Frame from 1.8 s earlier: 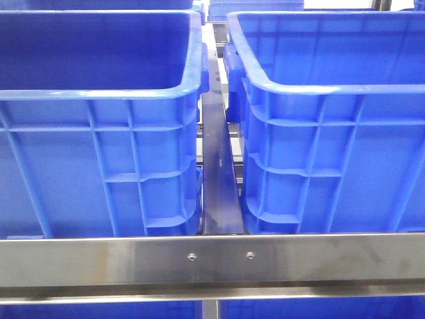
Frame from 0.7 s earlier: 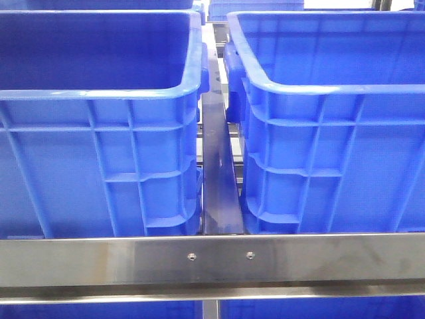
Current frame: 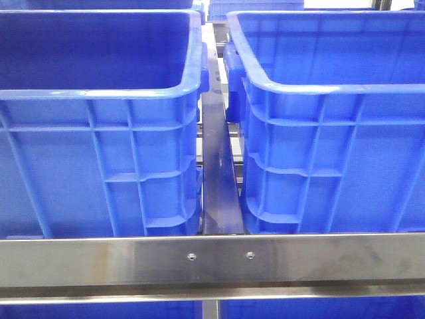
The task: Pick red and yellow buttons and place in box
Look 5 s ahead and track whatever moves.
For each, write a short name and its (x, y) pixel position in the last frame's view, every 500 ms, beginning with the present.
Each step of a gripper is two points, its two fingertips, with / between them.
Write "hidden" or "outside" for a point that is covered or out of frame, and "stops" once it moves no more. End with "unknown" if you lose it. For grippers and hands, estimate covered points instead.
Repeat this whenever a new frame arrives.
red push button: hidden hidden hidden hidden hidden (24, 84) (39, 46) (114, 20) (184, 19) (197, 19) (197, 18)
left gripper: outside outside (4, 66)/(14, 65) (18, 99)/(32, 93) (17, 98)/(31, 91) (15, 97)/(30, 89) (28, 63)/(44, 53) (104, 35)/(124, 20) (180, 33)/(201, 15) (194, 33)/(215, 14) (194, 32)/(215, 14)

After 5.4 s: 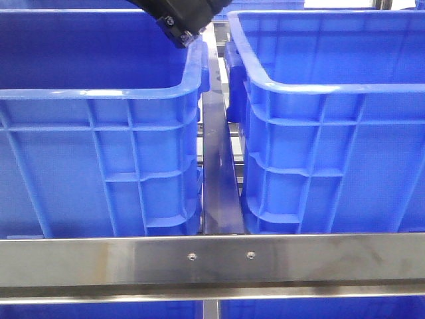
red push button: (197, 18) (197, 18) (197, 18) (197, 18) (197, 18) (228, 17) (307, 13) (343, 30) (351, 59) hidden (351, 89)
left gripper: (194, 32)/(215, 14) (194, 32)/(215, 14) (194, 32)/(215, 14) (194, 32)/(215, 14) (194, 32)/(215, 14) (191, 33)/(213, 16) (184, 36)/(209, 23) stops
right gripper: outside outside outside outside outside (246, 0)/(255, 8) (314, 0)/(325, 4) (342, 16)/(356, 19) (342, 43)/(359, 48) (336, 67)/(357, 73) (328, 71)/(359, 76)

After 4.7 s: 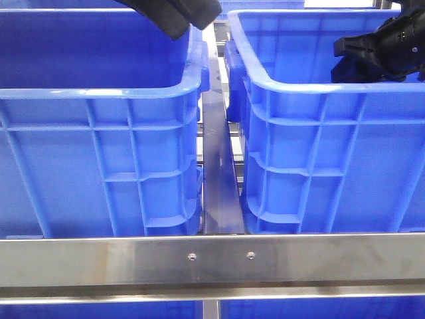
left gripper: (181, 36)/(207, 25) (181, 36)/(207, 25) (181, 36)/(207, 25) (142, 27)/(182, 23) (104, 18)/(156, 20) (31, 24)/(106, 31) (2, 54)/(59, 62) (7, 92)/(62, 93) (16, 126)/(72, 125) (26, 149)/(73, 149) (35, 150)/(61, 150)
right gripper: (333, 77)/(356, 83) (325, 66)/(361, 72) (351, 17)/(378, 21) outside outside outside outside outside outside outside outside

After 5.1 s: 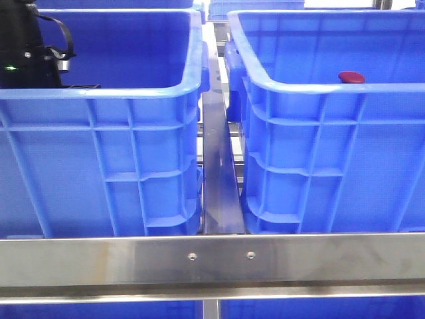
yellow push button: hidden (36, 65) (133, 16) (215, 1) (228, 1) (228, 1) (228, 1) (227, 1) hidden (388, 5) (412, 53)
left gripper: (37, 150)/(58, 150) (25, 56)/(60, 58) (69, 13)/(104, 8) outside outside outside outside outside outside outside outside
right gripper: outside outside outside outside outside outside (245, 0)/(249, 8) (230, 0)/(235, 7) outside (382, 0)/(397, 0) (402, 43)/(418, 50)

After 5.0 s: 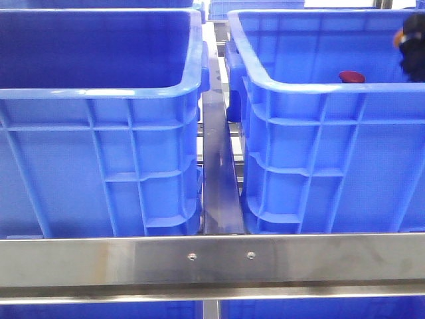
yellow push button: (412, 53) (396, 82) hidden hidden (386, 93) stops
right gripper: (402, 43)/(418, 50) (384, 88)/(400, 94) (379, 102)/(398, 107) (374, 97)/(402, 103) (383, 68)/(411, 76) (396, 56)/(424, 64) outside outside outside outside outside

